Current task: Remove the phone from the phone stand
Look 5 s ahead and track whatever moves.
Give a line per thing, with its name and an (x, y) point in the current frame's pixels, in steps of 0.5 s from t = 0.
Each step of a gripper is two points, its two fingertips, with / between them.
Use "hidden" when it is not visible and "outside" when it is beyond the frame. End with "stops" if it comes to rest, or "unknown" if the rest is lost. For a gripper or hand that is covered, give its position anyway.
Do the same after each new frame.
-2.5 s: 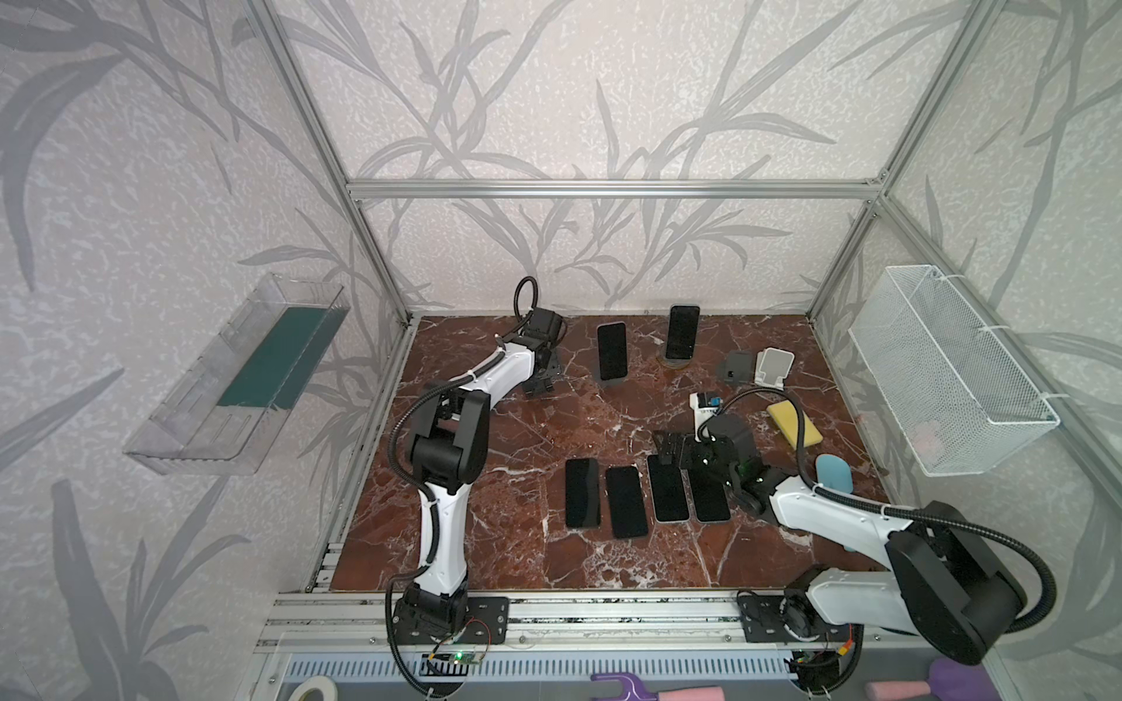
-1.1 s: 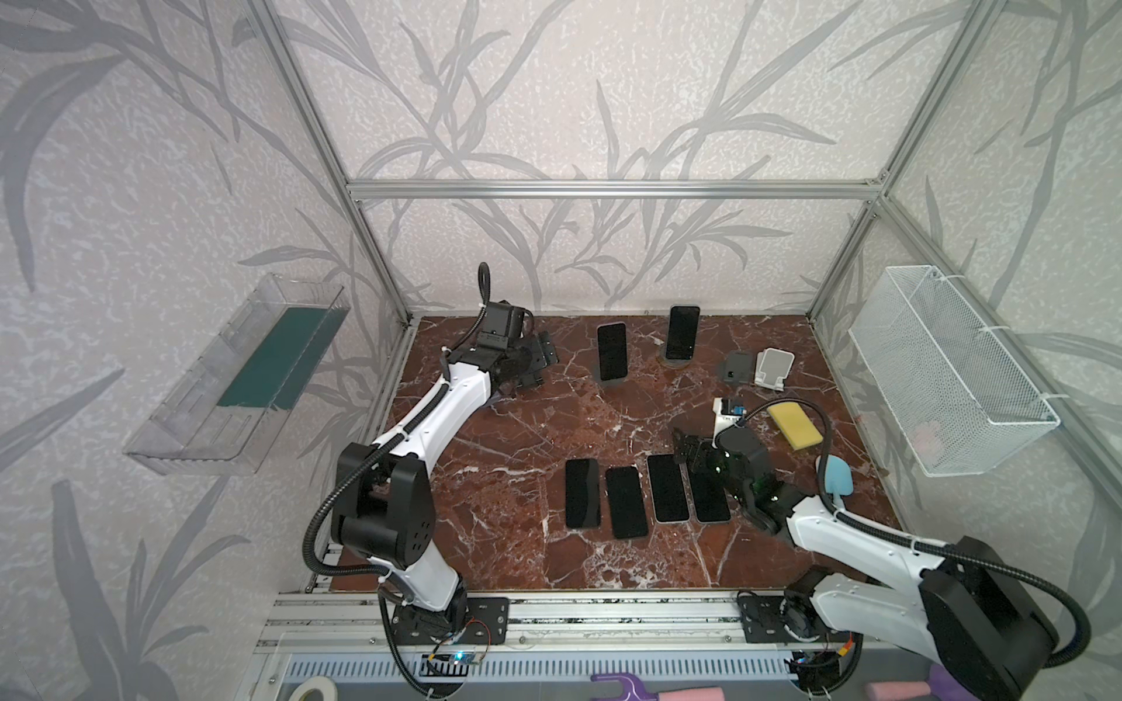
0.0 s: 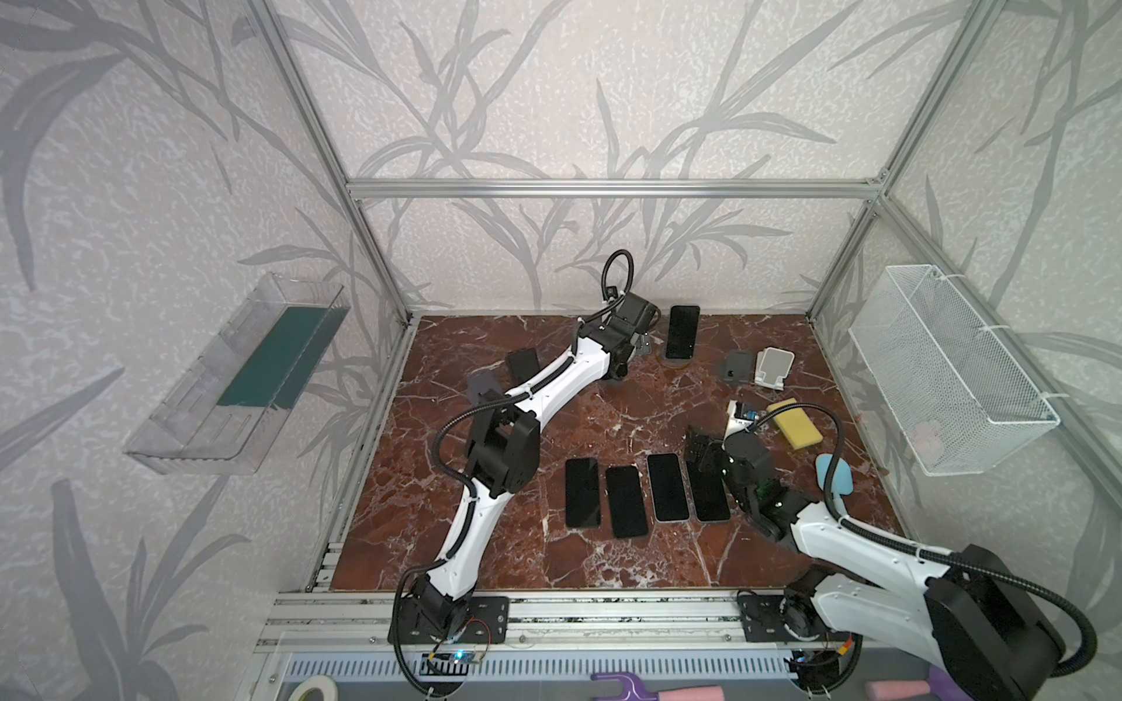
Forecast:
black smartphone: (612, 350) (612, 350) (612, 350) (612, 350) (612, 350) (612, 352) (612, 355) (608, 356) (590, 362) (552, 395) (519, 440)
left gripper: (598, 352)/(636, 352) (598, 349)/(635, 349) (598, 349)/(633, 349) (597, 350)/(630, 350) (596, 350)/(628, 350) (596, 352)/(628, 352) (596, 355)/(628, 355) (592, 356)/(625, 356) (574, 361)/(606, 361) (535, 392)/(568, 393) (502, 436)/(538, 437)

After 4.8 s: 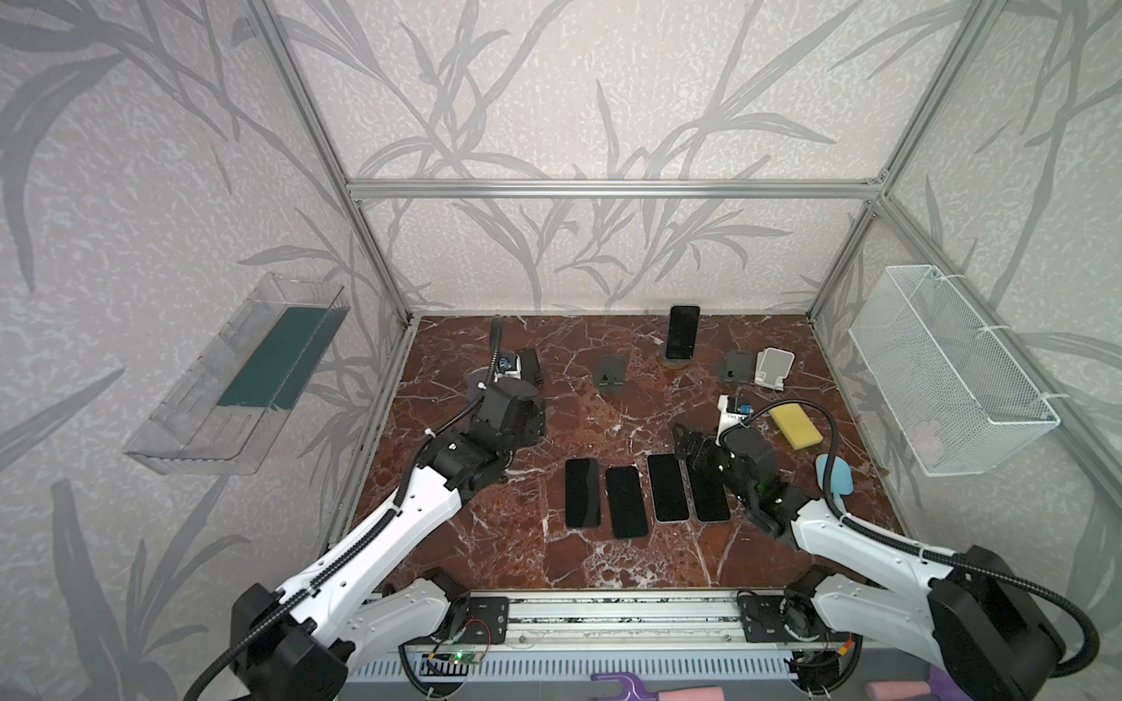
black smartphone: (522, 422) (515, 468) (521, 480) (527, 492) (532, 496) (535, 496) (538, 495) stops
left gripper: (505, 419)/(540, 421) (498, 463)/(535, 464) (503, 475)/(541, 475) (508, 487)/(547, 485) (513, 491)/(552, 489) (515, 491)/(554, 489) (518, 489)/(557, 488) (520, 485)/(560, 485) (519, 483)/(564, 482) (516, 482)/(568, 480) (513, 470)/(567, 467)

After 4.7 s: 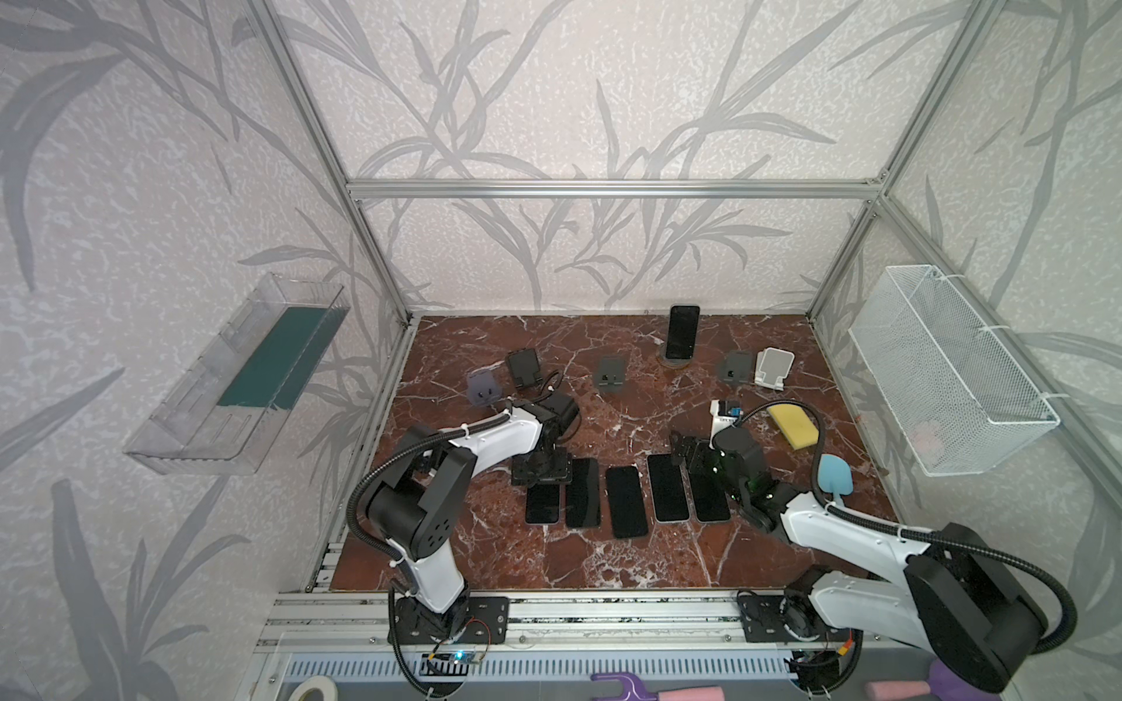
left gripper: (515, 482)/(568, 480) (512, 464)/(566, 461) (524, 408)/(569, 406) (532, 362)/(570, 362) (526, 361)/(564, 361) (533, 362)/(572, 364) (538, 363)/(576, 365) (535, 361)/(574, 363) (533, 360)/(572, 361) (530, 358)/(569, 360) (526, 353)/(561, 353)
right gripper: (671, 433)/(708, 428) (671, 431)/(708, 426) (675, 427)/(712, 423) (678, 425)/(715, 421) (675, 428)/(712, 424) (678, 425)/(715, 423) (685, 426)/(722, 424) (686, 426)/(723, 424) (685, 426)/(722, 424) (691, 426)/(728, 424) (685, 403)/(721, 402)

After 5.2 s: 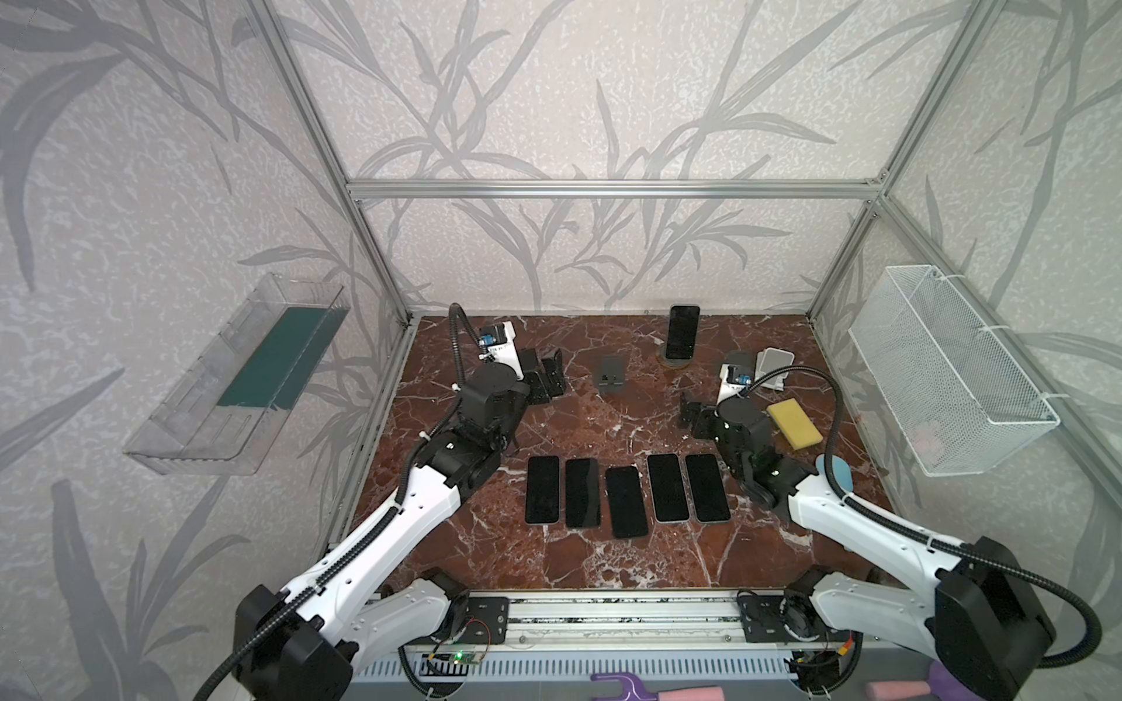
right gripper: (682, 393)/(717, 393) (660, 347)/(695, 349) (662, 300)/(698, 303) (658, 297)/(697, 298) (659, 306)/(699, 307) (659, 318)/(699, 320) (663, 325)/(699, 327) (666, 325)/(698, 327) (665, 327)/(697, 329) (665, 330)/(697, 332) (673, 342)/(707, 344)

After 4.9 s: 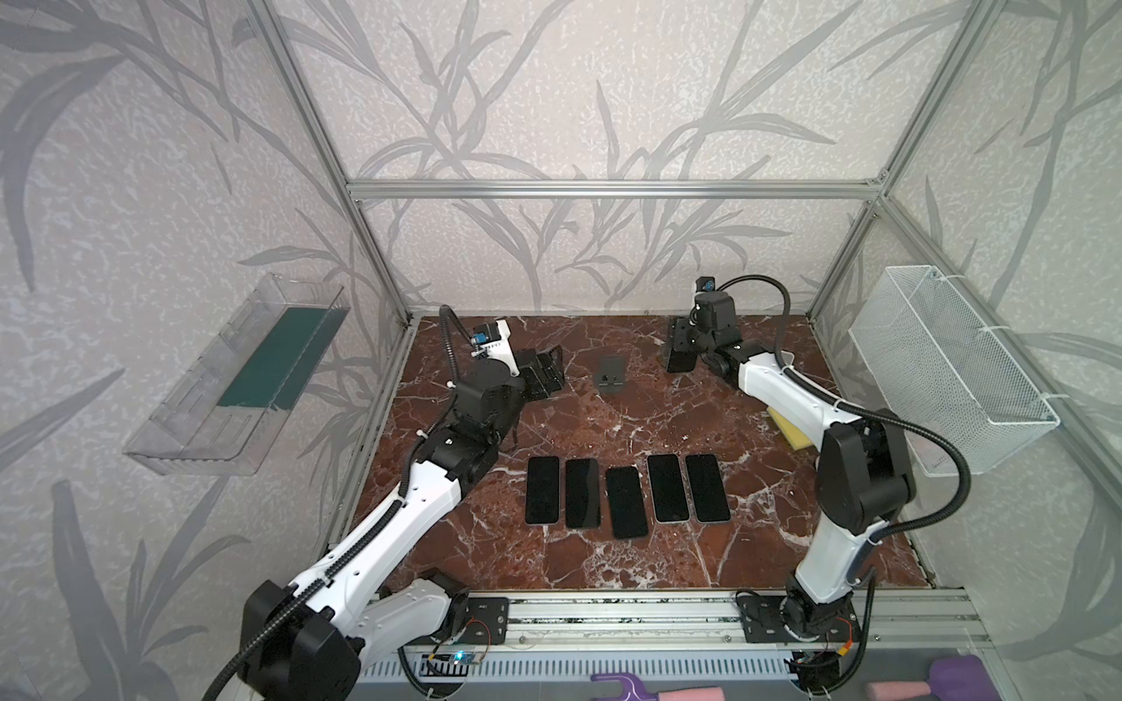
black smartphone: (684, 345) (726, 389) (752, 443) (758, 459) (758, 471) stops
right gripper: (668, 336)/(701, 338) (710, 382)/(743, 382) (735, 436)/(770, 436) (739, 451)/(775, 450) (737, 460)/(775, 458) (729, 456)/(768, 452) stops

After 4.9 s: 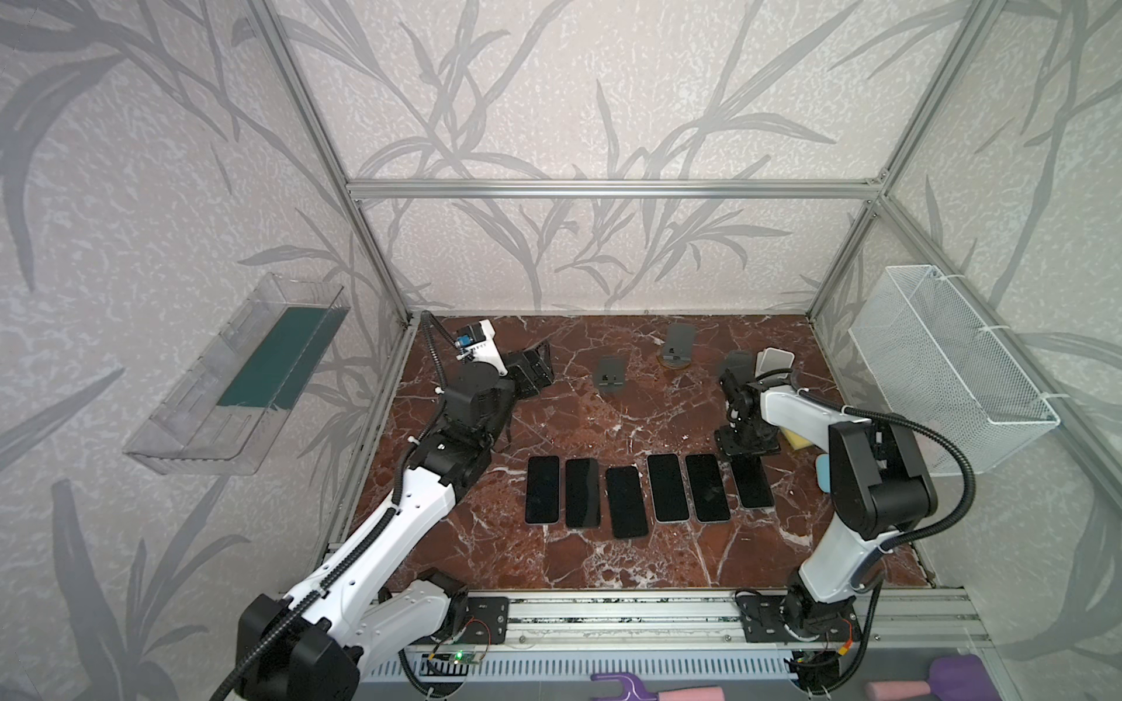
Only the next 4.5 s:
left gripper: (512, 352)/(547, 342) (512, 352)/(547, 342) (498, 360)/(532, 349) (475, 374)/(508, 360) (464, 396)/(502, 392) (458, 406)/(496, 404) stops
right gripper: (722, 456)/(773, 450) (719, 452)/(773, 447) (716, 422)/(763, 418) (701, 415)/(741, 410) (685, 416)/(725, 411) (690, 415)/(729, 410) (707, 411)/(746, 407) (725, 415)/(764, 414) stops

